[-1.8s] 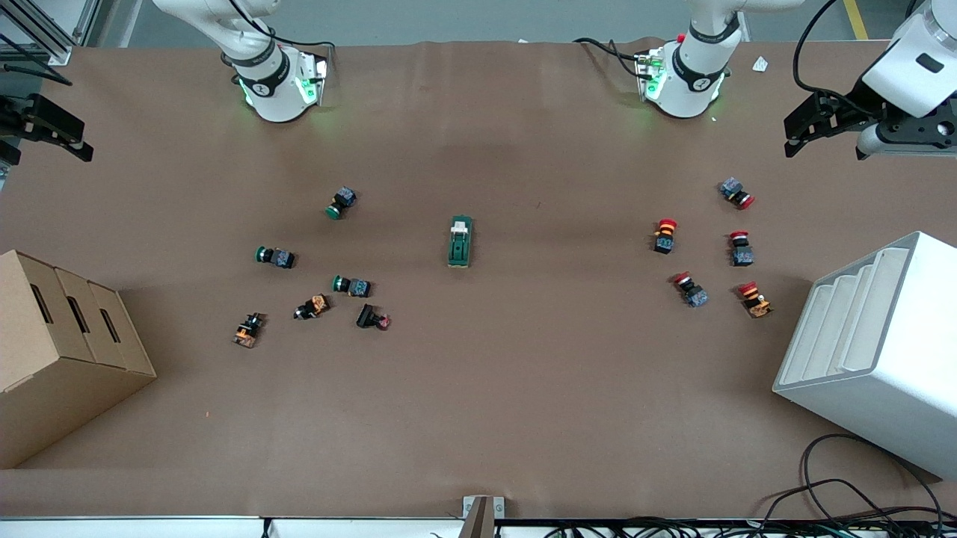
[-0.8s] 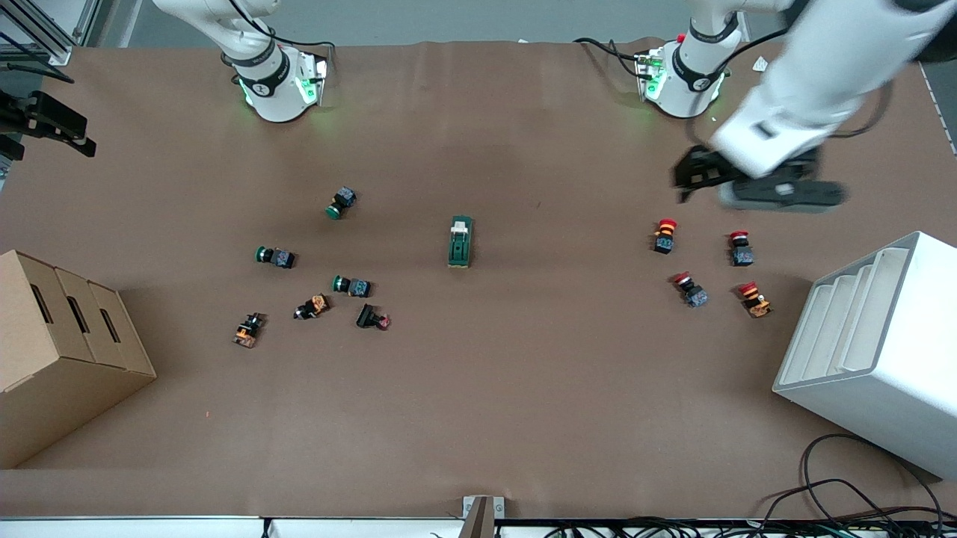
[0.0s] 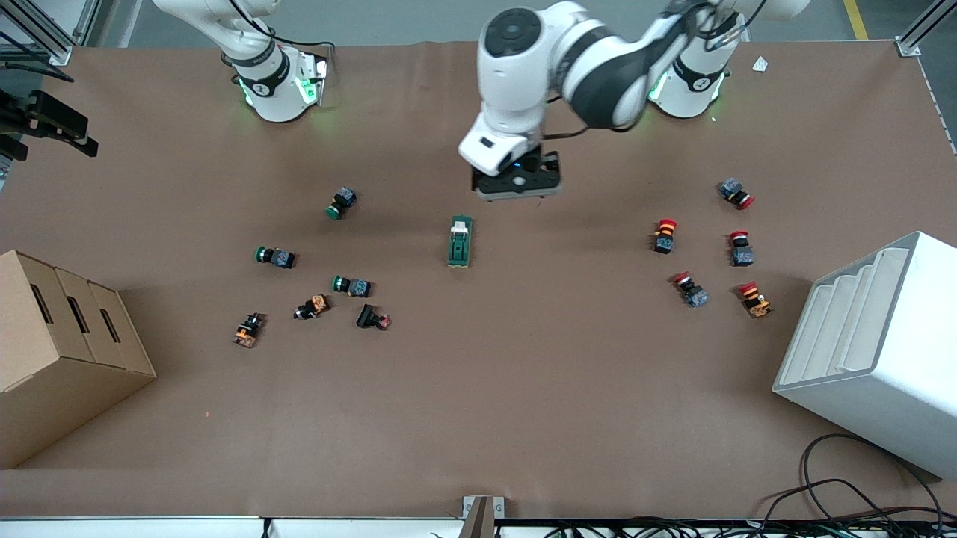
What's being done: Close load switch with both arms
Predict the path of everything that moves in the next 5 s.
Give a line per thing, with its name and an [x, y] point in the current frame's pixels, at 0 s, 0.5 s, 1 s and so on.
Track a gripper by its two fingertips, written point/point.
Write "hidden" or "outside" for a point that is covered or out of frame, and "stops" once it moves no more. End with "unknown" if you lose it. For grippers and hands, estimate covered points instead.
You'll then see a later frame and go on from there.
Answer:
robot's left gripper: [491, 198]/[538, 194] [454, 195]/[494, 189] [443, 204]/[479, 199] [443, 214]/[478, 213] [448, 222]/[484, 224] [447, 223]/[482, 225] [439, 210]/[475, 213] stops
robot's right gripper: [28, 155]/[94, 151] [27, 154]/[92, 151] [42, 177]/[104, 175] [67, 230]/[122, 231] [91, 235]/[139, 245] [204, 244]/[244, 264] [309, 247]/[341, 272] [377, 236]/[405, 260] [422, 222]/[448, 244] [443, 217]/[467, 237] [448, 220]/[472, 238]

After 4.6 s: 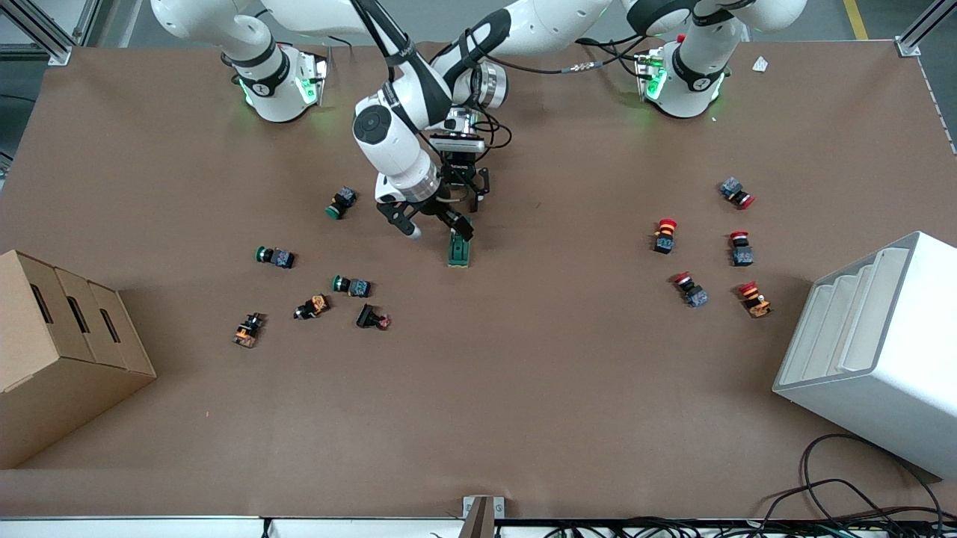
white load switch lever: [459, 227] [458, 228] [458, 229] [458, 234] [458, 244] [458, 254] stops
robot's right gripper: [445, 219]/[468, 238] [450, 220]/[474, 239] [457, 224]/[481, 241] [458, 227]/[482, 245] [460, 242]/[483, 262] [461, 247]/[484, 267] [461, 257]/[484, 278] [458, 259]/[482, 282] [382, 272]/[416, 292] [238, 273]/[280, 281] [126, 262]/[177, 263]

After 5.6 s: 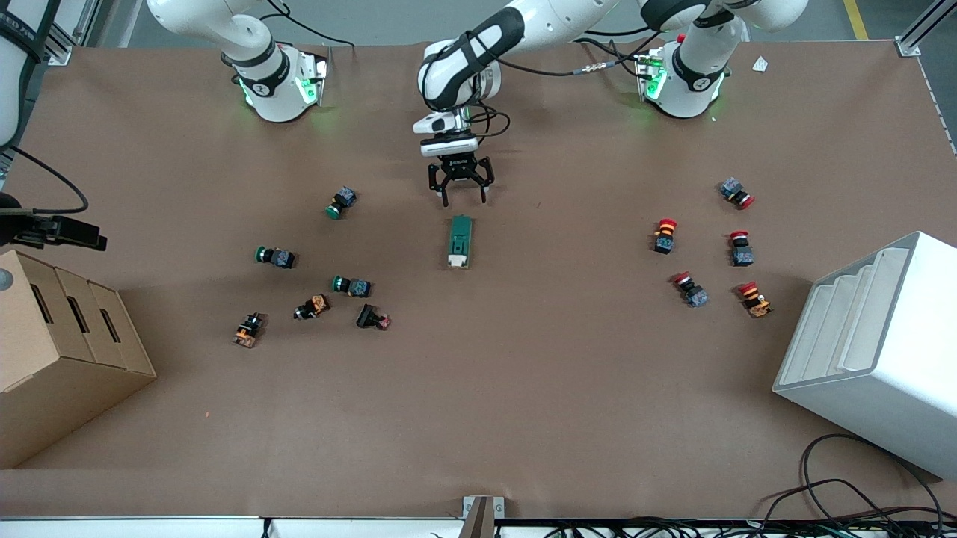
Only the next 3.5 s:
robot's left gripper: [448, 207]/[483, 203] [435, 215]/[473, 207] [446, 232]/[488, 223] [475, 257]/[522, 247] [515, 268]/[566, 258] [604, 235]/[664, 230] [727, 186]/[794, 187] [779, 182]/[849, 185]
robot's right gripper: [44, 243]/[101, 244] [45, 228]/[103, 229] [46, 225]/[104, 225] [51, 215]/[112, 217] [33, 195]/[96, 197] [19, 175]/[84, 177] [14, 154]/[81, 155] [26, 160]/[91, 161]

